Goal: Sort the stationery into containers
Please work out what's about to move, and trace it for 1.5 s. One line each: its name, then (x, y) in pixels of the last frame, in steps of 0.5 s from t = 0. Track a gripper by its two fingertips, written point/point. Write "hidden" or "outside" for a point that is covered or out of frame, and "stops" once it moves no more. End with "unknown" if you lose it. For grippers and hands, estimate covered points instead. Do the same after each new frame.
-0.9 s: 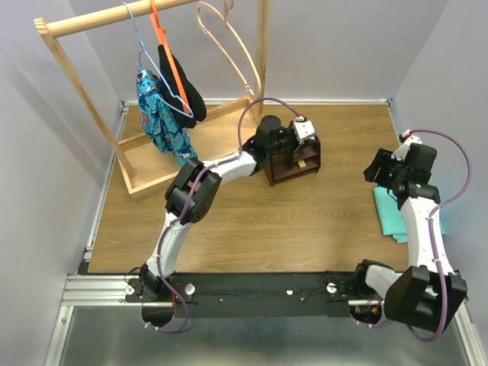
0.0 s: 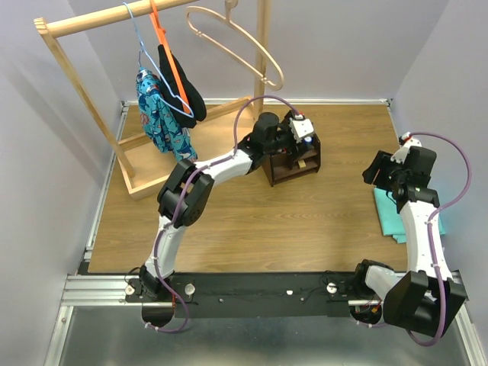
robot's left gripper: (304, 126)/(313, 146) (311, 141)/(318, 168) (258, 166)/(269, 191) (209, 170)/(230, 185)
robot's right gripper: (364, 173)/(379, 177) (357, 175)/(374, 179) (354, 172)/(372, 173) (366, 160)/(389, 167)

